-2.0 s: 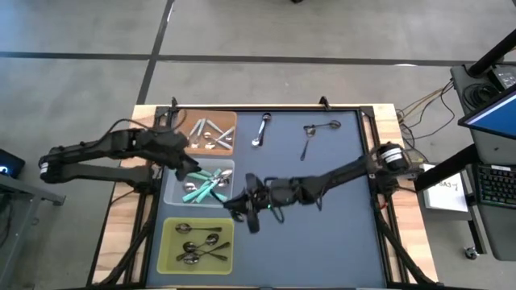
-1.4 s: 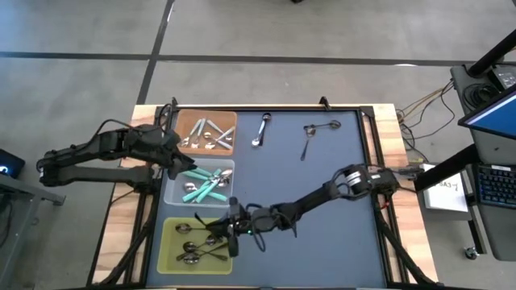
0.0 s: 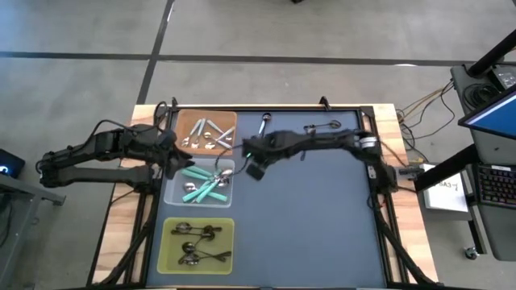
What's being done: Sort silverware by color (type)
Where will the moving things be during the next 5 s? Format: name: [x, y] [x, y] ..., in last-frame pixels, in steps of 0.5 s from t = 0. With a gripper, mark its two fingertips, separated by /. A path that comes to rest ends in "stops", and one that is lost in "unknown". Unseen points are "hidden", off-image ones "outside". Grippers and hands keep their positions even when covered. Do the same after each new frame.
black metal spoon: [307, 142] [307, 142] [307, 142] [307, 142] [307, 143] [299, 141] [276, 126] [270, 130] [265, 132] stops
robot's left gripper: [192, 158]/[194, 163] [187, 133]/[192, 136] [187, 123]/[195, 126] [183, 120]/[190, 123] [182, 119]/[189, 123] [196, 137]/[200, 142] [220, 136]/[223, 142] [241, 135]/[244, 141] [253, 130]/[256, 136] [263, 127]/[266, 133] [269, 127]/[269, 128]
robot's right gripper: [260, 160]/[262, 156] [295, 142]/[299, 141] [309, 144]/[313, 144] [307, 139]/[310, 140] [310, 142]/[310, 142] [301, 137]/[302, 137] [274, 125]/[274, 125] [268, 135]/[268, 135] stops

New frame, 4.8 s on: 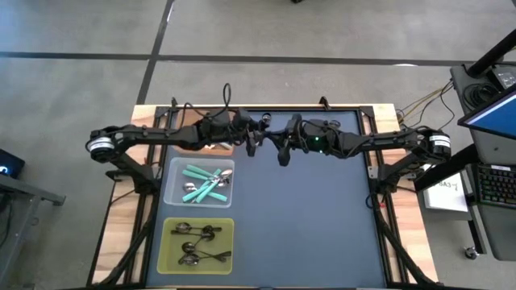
black metal spoon: [194, 234] [194, 234] [194, 234] [194, 234] [195, 235] [198, 238] [201, 241] [206, 244] stops
black metal spoon: [265, 133] [265, 134] [248, 148] [211, 191] [194, 229] [194, 235] [194, 239] stops
robot's left gripper: [269, 126]/[272, 132] [269, 127]/[269, 127] [259, 135]/[259, 135] [220, 182]/[220, 182] [201, 218]/[201, 219] [207, 229]/[207, 230] [189, 238]/[189, 240] [190, 233]/[192, 239] [215, 215]/[219, 221] [227, 183]/[230, 189] [232, 144]/[236, 148]
robot's right gripper: [267, 135]/[267, 135] [268, 133]/[268, 133] [284, 138]/[286, 133] [299, 153]/[302, 151] [297, 161]/[299, 159] [301, 163]/[303, 161] [308, 163]/[310, 161] [308, 163]/[310, 161] [314, 146]/[317, 145] [323, 144]/[325, 142] [317, 129]/[318, 126]

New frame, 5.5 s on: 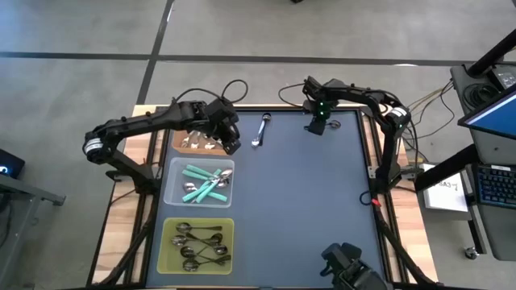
black metal spoon: [324, 125] [324, 125] [323, 126] [304, 124] [281, 120] [259, 118] [248, 116] [243, 116] [243, 115] [240, 122] [224, 155]
robot's left gripper: [232, 133]/[236, 138] [231, 133]/[235, 139] [233, 130]/[237, 135] [236, 126]/[240, 131] [250, 129]/[252, 134] [251, 144]/[253, 147] [245, 126]/[247, 128] [244, 115]/[247, 117] [246, 111]/[248, 113] [249, 114]/[249, 114] [249, 141]/[249, 141]
robot's right gripper: [318, 125]/[319, 121] [320, 128]/[320, 123] [315, 128]/[315, 126] [302, 129]/[302, 129] [278, 117]/[278, 117] [256, 123]/[256, 123] [243, 111]/[243, 111] [240, 110]/[240, 110] [240, 112]/[240, 111] [242, 109]/[243, 109] [267, 107]/[269, 101]

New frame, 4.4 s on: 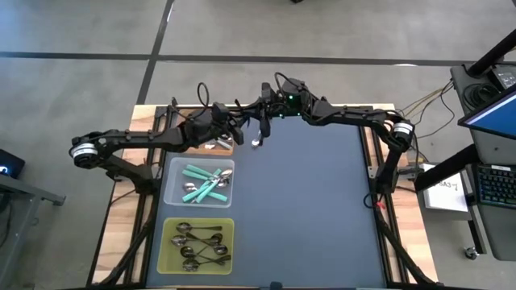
black metal spoon: [243, 115] [227, 148] [212, 182] [196, 220] [189, 239] stops
black metal spoon: [264, 128] [264, 128] [264, 128] [264, 128] [264, 128] [264, 128] [266, 127] [272, 131] [278, 135] stops
white-handled spoon: [260, 134] [260, 134] [260, 134] [260, 134] [260, 134] [260, 134] [264, 130] [268, 130] stops
robot's left gripper: [249, 114]/[249, 114] [251, 126]/[251, 126] [214, 184]/[214, 184] [192, 228]/[192, 228] [189, 239]/[190, 242] [197, 221]/[199, 226] [196, 205]/[199, 209] [196, 201]/[200, 206] stops
robot's right gripper: [241, 110]/[241, 110] [261, 105]/[262, 99] [284, 130]/[285, 126] [281, 133]/[283, 131] [268, 135]/[271, 132] [261, 132]/[265, 131] [265, 127]/[270, 125] [277, 126]/[281, 123] [276, 131]/[281, 128] [274, 128]/[278, 125] [279, 136]/[283, 133]

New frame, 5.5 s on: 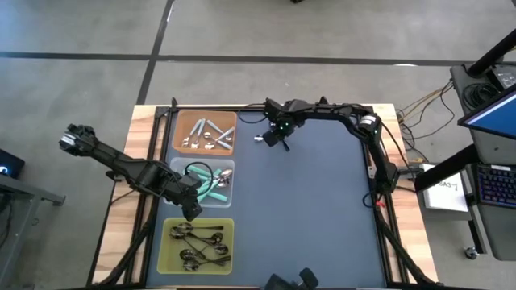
black metal spoon: [279, 135] [265, 130] [248, 117] [234, 109] [233, 108] [231, 107] [232, 108] [224, 128] [207, 181] [199, 215] [200, 228]
robot's left gripper: [194, 201]/[198, 205] [195, 199]/[199, 203] [200, 155]/[205, 159] [230, 129]/[235, 132] [232, 118]/[236, 121] [237, 117]/[240, 119] [237, 118]/[237, 118] [229, 127]/[229, 127] [207, 190]/[207, 190] [187, 234]/[187, 234] [187, 243]/[187, 244]
robot's right gripper: [280, 138]/[281, 137] [272, 136]/[272, 136] [250, 122]/[250, 122] [236, 112]/[236, 112] [234, 111]/[234, 111] [232, 112]/[232, 112] [232, 113]/[232, 113] [248, 127]/[250, 122] [265, 134]/[265, 129] [266, 140]/[266, 135] [272, 131]/[272, 125]

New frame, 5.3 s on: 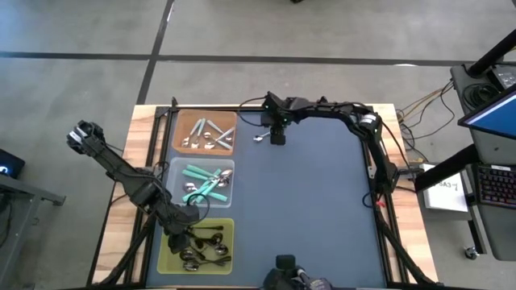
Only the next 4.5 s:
white-handled spoon: [270, 133] [269, 135] [269, 138] [264, 141] [255, 142] [246, 143] [241, 134] [241, 131] [242, 129] [240, 126]
robot's left gripper: [186, 243]/[187, 246] [186, 242]/[187, 246] [188, 241]/[189, 245] [190, 239]/[191, 243] [213, 201]/[215, 206] [219, 165]/[223, 169] [222, 137]/[227, 140] [227, 129]/[231, 131] [228, 124]/[229, 125] [227, 118]/[227, 118]
robot's right gripper: [272, 131]/[272, 125] [271, 135]/[271, 130] [268, 141]/[269, 136] [270, 143]/[271, 141] [264, 144]/[264, 143] [248, 144]/[248, 144] [238, 135]/[238, 135] [239, 132]/[239, 132] [238, 129]/[238, 129] [241, 126]/[241, 122]

